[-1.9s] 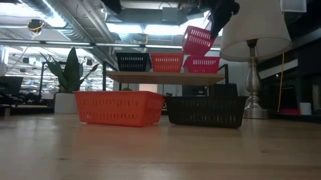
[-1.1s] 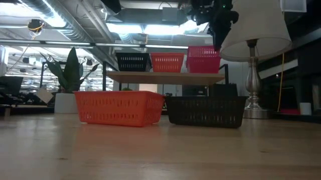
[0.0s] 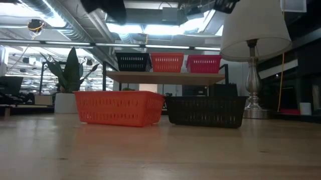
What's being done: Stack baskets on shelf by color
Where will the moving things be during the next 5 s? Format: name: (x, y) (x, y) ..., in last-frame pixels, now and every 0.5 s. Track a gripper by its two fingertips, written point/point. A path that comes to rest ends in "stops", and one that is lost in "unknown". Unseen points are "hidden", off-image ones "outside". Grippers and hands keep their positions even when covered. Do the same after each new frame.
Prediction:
orange plastic basket: (120, 108) (120, 108) (118, 108) (118, 108) (120, 108) (129, 95) (148, 46) (169, 9) (172, 30) (170, 47) (171, 52)
black plastic basket: (206, 111) (206, 111) (207, 111) (207, 111) (207, 111) (229, 112) (258, 112) stops
robot's left gripper: (127, 21)/(127, 16) (129, 62)/(130, 60) (136, 83)/(137, 82) (70, 23)/(69, 19) outside outside outside (72, 3)/outside (81, 11)/(81, 8) stops
robot's right gripper: outside/(229, 5) (267, 3)/(259, 13) (258, 34)/(248, 41) (167, 41)/(161, 41) (153, 101)/(145, 96) (152, 105)/(150, 104) (154, 33)/(154, 33) outside (162, 24)/(162, 24) (159, 42)/(159, 42) (160, 43)/(161, 43)

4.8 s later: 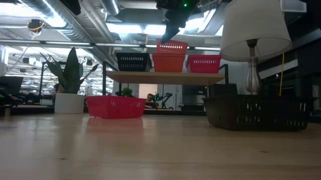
orange plastic basket: (172, 49) (170, 57) (169, 60) stops
red plastic basket: (116, 107) (116, 107) (116, 107) (116, 107) (116, 107) (116, 107) (143, 108) (154, 109) (154, 109) (160, 100) (186, 45)
robot's left gripper: (82, 11)/(81, 8) (82, 11)/(81, 8) (82, 11)/(81, 8) (103, 37)/(106, 37) (112, 68)/(115, 71) (101, 92)/(105, 95) (160, 95)/(165, 93) (133, 63)/(136, 59) (87, 38)/(89, 35) (85, 33)/(86, 31) (86, 33)/(87, 30)
robot's right gripper: (160, 43)/(160, 43) (162, 45)/(162, 44) (198, 20)/(196, 25) (280, 13)/(264, 24) outside outside outside (270, 21)/(254, 26) (184, 80)/(176, 75) (178, 115)/(172, 110) (196, 49)/(196, 49)

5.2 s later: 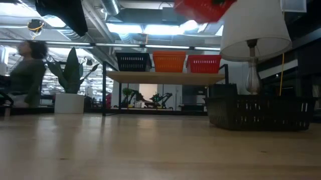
red plastic basket: (205, 4) (203, 3) (203, 38) (204, 47) (205, 52) (205, 56) (205, 60) stops
black plastic basket: (260, 112) (260, 112) (260, 112) (260, 112) (260, 112) (260, 112) (260, 112) (237, 112) (149, 110) (135, 109) (133, 109)
robot's left gripper: (87, 32)/(88, 30) (91, 35)/(93, 32) (92, 35)/(94, 33) (92, 35)/(94, 33) (92, 35)/(94, 33) (92, 35)/(94, 33) (92, 35)/(94, 33) (93, 35)/(95, 33) (106, 46)/(109, 43) (154, 81)/(162, 77) (160, 98)/(168, 94)
robot's right gripper: (209, 10)/(209, 10) (201, 2)/(201, 2) (203, 39)/(203, 39) (206, 50)/(206, 50) (206, 50)/(205, 50) (206, 44)/(205, 43) (248, 29)/(243, 37) (304, 109)/(294, 111) (233, 55)/(227, 60) outside/(254, 1) outside

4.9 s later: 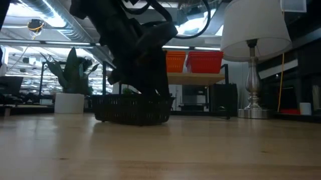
black plastic basket: (132, 109) (135, 109) (135, 31) (128, 9) (136, 36) (139, 46) (135, 50) (134, 59) stops
robot's left gripper: (158, 99)/(167, 96) (153, 111)/(159, 110) (151, 23)/(151, 23) (121, 0)/(121, 0) (132, 33)/(132, 33) (132, 47)/(132, 47) (129, 49)/(128, 49) (128, 49)/(127, 49) (129, 42)/(130, 41) (98, 32)/(98, 30) (84, 30)/(81, 25)
robot's right gripper: outside outside outside outside outside outside outside outside/(274, 1) outside/(274, 1) (302, 26)/(291, 32) (302, 7)/(289, 16)

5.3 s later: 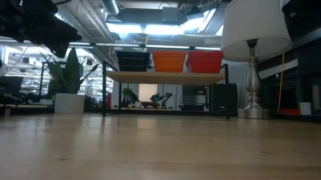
robot's left gripper: (81, 35)/(77, 30) (82, 40)/(78, 36) stops
robot's right gripper: (302, 3)/(289, 13) (300, 1)/(286, 10) (284, 28)/(274, 34) (274, 21)/(264, 26) (281, 18)/(270, 23) (279, 26)/(268, 30) (281, 28)/(270, 32) (281, 30)/(270, 34) stops

